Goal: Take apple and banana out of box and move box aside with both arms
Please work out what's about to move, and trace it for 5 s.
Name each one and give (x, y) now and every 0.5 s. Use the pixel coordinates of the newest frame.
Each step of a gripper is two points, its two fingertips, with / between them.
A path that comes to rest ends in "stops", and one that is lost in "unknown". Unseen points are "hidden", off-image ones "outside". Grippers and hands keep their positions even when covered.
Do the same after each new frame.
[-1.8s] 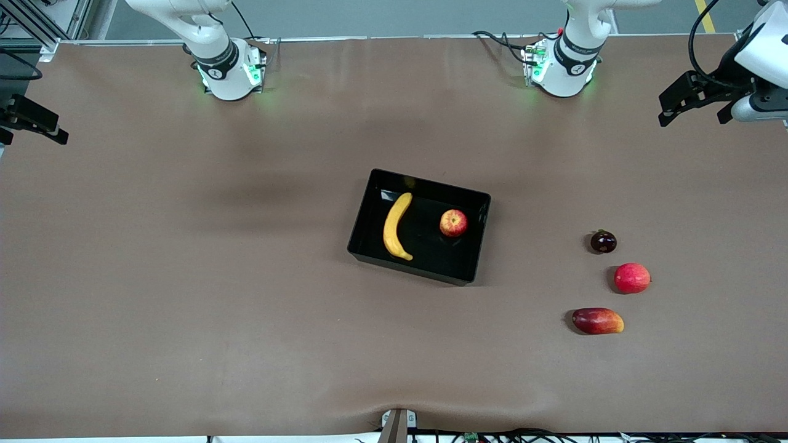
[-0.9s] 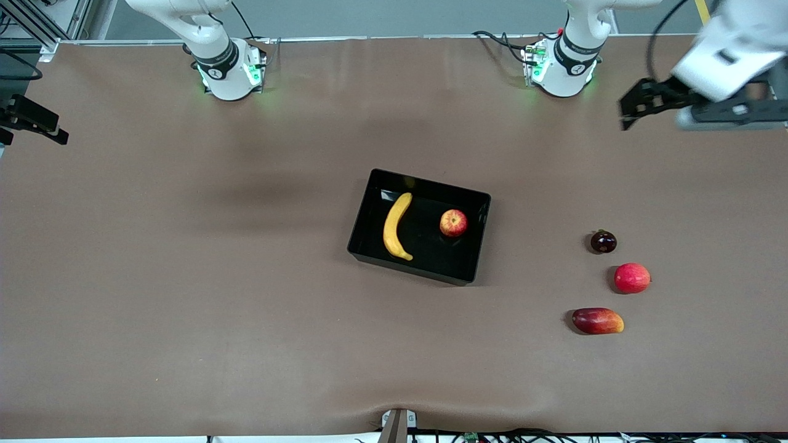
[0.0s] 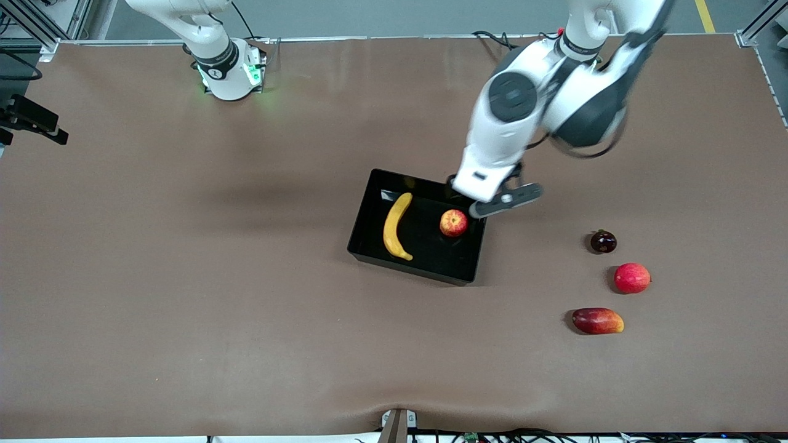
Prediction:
red-yellow apple: (453, 223) (453, 223) hidden hidden hidden hidden (576, 267) (584, 273) (591, 276) stops
robot's left gripper: (459, 197)/(497, 185) (439, 224)/(472, 211) (440, 224)/(470, 212) (442, 227)/(465, 218) (443, 227)/(468, 217) (516, 228)/(546, 218) (557, 265)/(584, 255) (570, 277)/(595, 267) (581, 282)/(607, 271) (557, 274)/(591, 262) (467, 226)/(503, 217)

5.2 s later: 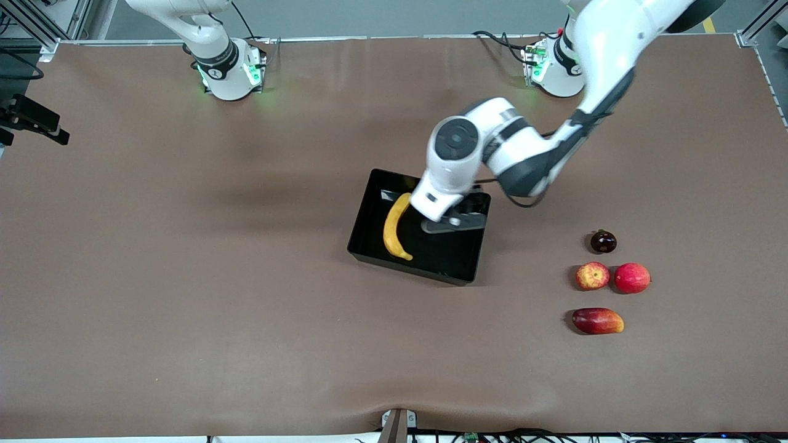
yellow banana: (395, 226) (395, 226) (395, 226) (395, 227) (397, 228) (404, 230) (428, 237) (451, 243) (496, 257) (541, 271) (553, 277)
robot's left gripper: (429, 211)/(465, 207) (387, 205)/(420, 210) (383, 213)/(414, 219) (384, 214)/(414, 221) (390, 218)/(407, 222) (393, 222)/(406, 225) (391, 218)/(404, 221) (429, 228)/(445, 230) (514, 254)/(530, 256) (538, 262)/(552, 267) (544, 265)/(556, 270)
robot's right gripper: (14, 141)/(66, 140) (14, 141)/(66, 140) (13, 141)/(65, 140) (15, 142)/(66, 141) (16, 146)/(68, 145) (20, 169)/(71, 169) (38, 184)/(82, 190) (138, 193)/(180, 199) (247, 203)/(286, 210) (327, 200)/(361, 206) (358, 210)/(374, 213)

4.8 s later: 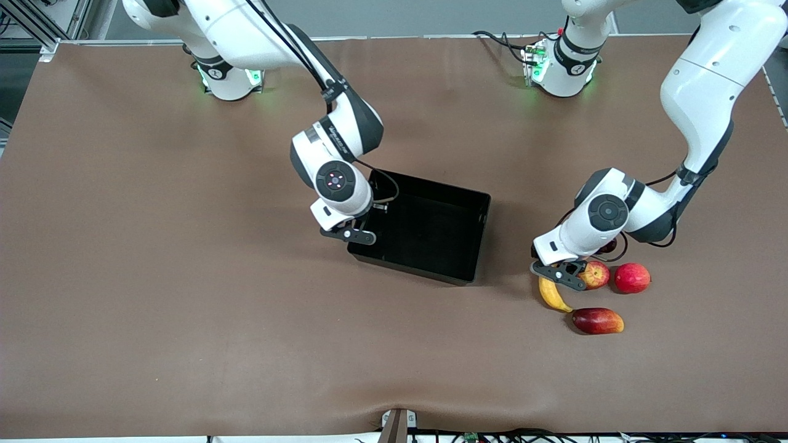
black box: (420, 228) (409, 228) (370, 234) (280, 245) (200, 243) (168, 235) stops
robot's left gripper: (541, 264)/(554, 269) (540, 266)/(566, 276) (559, 261)/(599, 271) (607, 238)/(657, 242) (652, 211)/(710, 210) (661, 185)/(722, 185) (666, 151)/(723, 151) (665, 115)/(722, 115) (670, 112)/(727, 111) (668, 118)/(724, 116) (671, 122)/(727, 120)
robot's right gripper: (352, 206)/(377, 211) (361, 214)/(363, 214) (312, 214)/(314, 214) (213, 235)/(215, 235) (127, 237)/(129, 237) (106, 228)/(108, 228) (104, 228)/(122, 227) (56, 267)/(92, 252) (19, 271)/(69, 249) (11, 171)/(63, 161) (32, 122)/(81, 122)

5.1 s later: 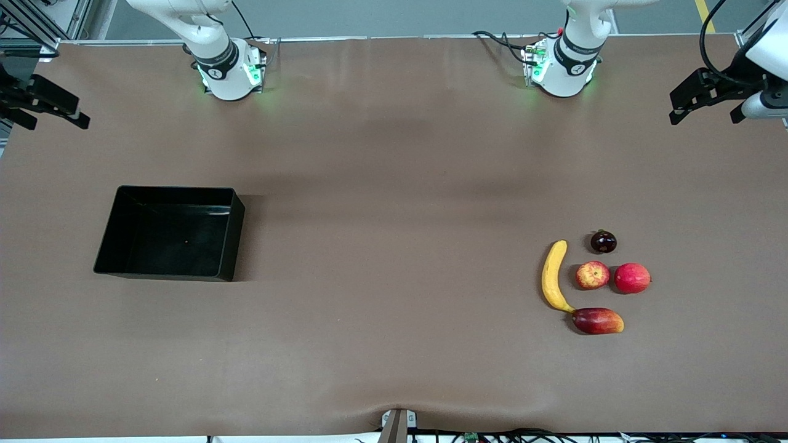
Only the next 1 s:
robot's right gripper: (37, 125)/(87, 124) (19, 132)/(74, 134) (18, 133)/(73, 135)

